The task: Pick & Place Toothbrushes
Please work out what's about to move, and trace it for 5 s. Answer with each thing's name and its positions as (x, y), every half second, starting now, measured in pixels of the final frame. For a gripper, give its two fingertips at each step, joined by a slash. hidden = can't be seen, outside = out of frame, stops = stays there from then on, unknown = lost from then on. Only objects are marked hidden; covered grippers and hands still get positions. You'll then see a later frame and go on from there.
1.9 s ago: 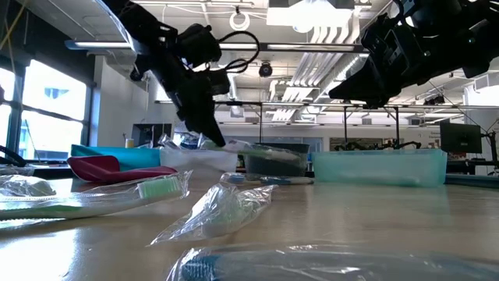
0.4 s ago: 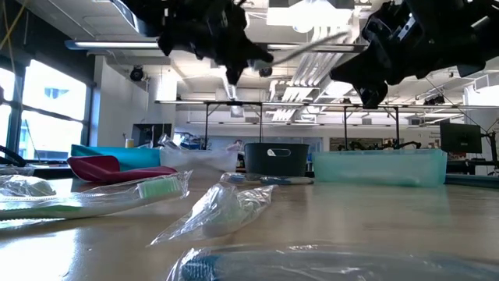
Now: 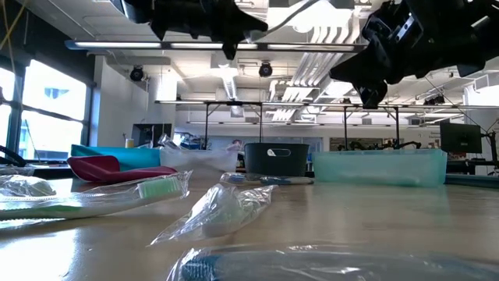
green toothbrush in clear wrapper: (290, 17) (284, 36) (272, 51) (246, 48) (234, 49) (231, 44) (231, 43) (232, 44) (232, 47) stops
robot's left gripper: (267, 29)/(267, 29) (263, 50)/(263, 50) (248, 62)/(248, 62) (224, 59)/(224, 59) (214, 67)/(214, 67) (209, 59)/(209, 59) (208, 59)/(208, 59) (208, 63)/(208, 63) (207, 66)/(207, 66) stops
robot's right gripper: (329, 74)/(329, 74) (328, 72)/(328, 72) (327, 69)/(327, 69) (318, 49)/(318, 49) (307, 49)/(307, 49) (282, 28)/(282, 28) (276, 33)/(276, 37) (262, 21)/(268, 41) (233, 36)/(240, 57) (228, 30)/(236, 49) (231, 34)/(234, 42)

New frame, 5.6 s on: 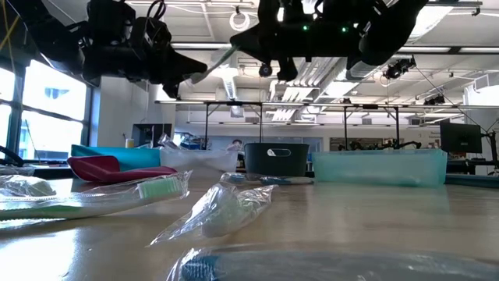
green toothbrush in clear wrapper: (232, 51) (232, 51) (232, 52) (232, 52) (232, 52) (232, 52) (233, 56) (236, 63) (249, 68) (265, 83) (270, 100)
robot's left gripper: (207, 68)/(207, 68) (207, 68)/(207, 68) (208, 73)/(206, 67) (208, 75)/(205, 67) (208, 77)/(205, 69) (208, 79)/(204, 71) (198, 79)/(195, 72) (179, 80)/(175, 74) (170, 87)/(167, 83) (165, 94)/(162, 89) (165, 94)/(162, 89)
robot's right gripper: (233, 40)/(234, 41) (233, 41)/(234, 42) (232, 41)/(233, 43) (233, 41)/(233, 42) (233, 41)/(233, 42) (233, 41)/(233, 42) (233, 44)/(234, 46) (235, 53)/(236, 55) (251, 54)/(252, 55) (267, 72)/(268, 73) (277, 94)/(278, 95)

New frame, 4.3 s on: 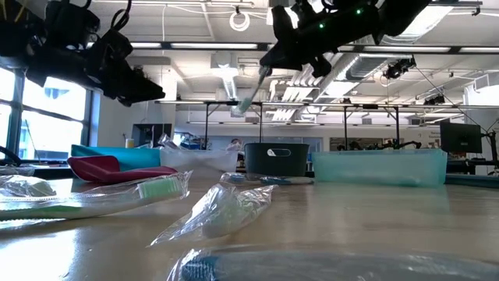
green toothbrush in clear wrapper: (263, 76) (268, 93) (273, 111) (278, 129) (280, 131) (284, 136) (289, 150) stops
robot's right gripper: (262, 63)/(263, 63) (271, 83)/(272, 83) (279, 110)/(280, 111) (275, 122)/(276, 123) (276, 122)/(280, 124) (276, 121)/(287, 126) (272, 109)/(282, 114) (263, 102)/(270, 108) (243, 67)/(246, 75) (238, 60)/(240, 66) (239, 64)/(240, 68)

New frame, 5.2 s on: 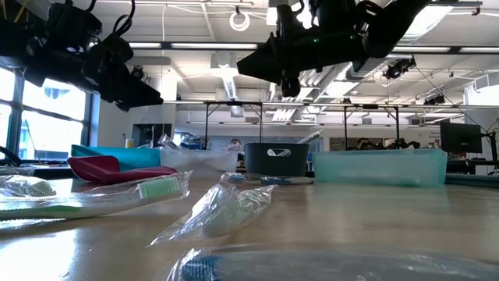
robot's left gripper: (163, 101)/(160, 95) (162, 101)/(160, 95) (162, 102)/(160, 94) (162, 102)/(160, 94) (162, 102)/(160, 94) (161, 104)/(160, 96) (161, 107)/(162, 99) (156, 117)/(157, 110) stops
robot's right gripper: (239, 65)/(240, 68) (237, 56)/(237, 60) (241, 34)/(241, 34) (244, 34)/(244, 34) (244, 33)/(244, 33) (246, 48)/(246, 48) (254, 72)/(254, 72) (250, 64)/(251, 64) (240, 86)/(240, 86) (241, 126)/(241, 126) (248, 143)/(248, 143)

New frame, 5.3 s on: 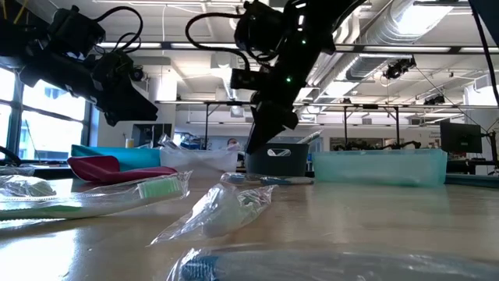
blue toothbrush in clear wrapper: (267, 180) (267, 180) (267, 180) (271, 180) (280, 181) (284, 122) (284, 49) (275, 9) (262, 10) (251, 8) (252, 8)
robot's left gripper: (156, 117)/(156, 111) (156, 117)/(156, 111) (156, 118)/(156, 112) (156, 118)/(156, 112) (156, 118)/(156, 112) (156, 118)/(156, 112) (155, 118)/(156, 111) (167, 90)/(167, 82) (175, 73)/(173, 64) (192, 52)/(189, 43) (221, 57)/(220, 48)
robot's right gripper: (249, 150)/(249, 148) (246, 160)/(245, 156) (241, 179)/(240, 174) (239, 187)/(238, 184) (239, 185)/(239, 184) (238, 132)/(238, 132) (253, 24)/(253, 25) outside outside outside outside

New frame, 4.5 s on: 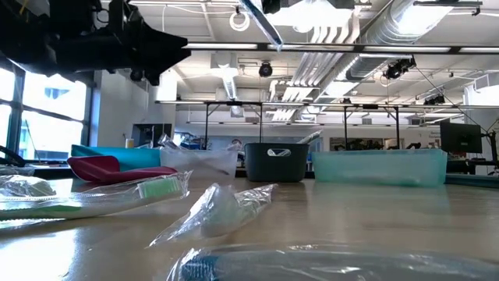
blue toothbrush in clear wrapper: (251, 8) (252, 8) (240, 8) (227, 11) (221, 19) (221, 19) (221, 17) (221, 17) (221, 19) (222, 22) (222, 26)
robot's left gripper: (192, 52)/(189, 43) (221, 57)/(220, 48) (231, 28)/(227, 18) (231, 31)/(227, 21) (232, 32)/(227, 21) (232, 32)/(227, 21) (231, 29)/(229, 25) (230, 28)/(229, 26) (230, 29)/(229, 27) (230, 34)/(229, 33) (230, 37)/(229, 36)
robot's right gripper: outside outside outside outside outside outside outside outside outside outside outside/(281, 5)

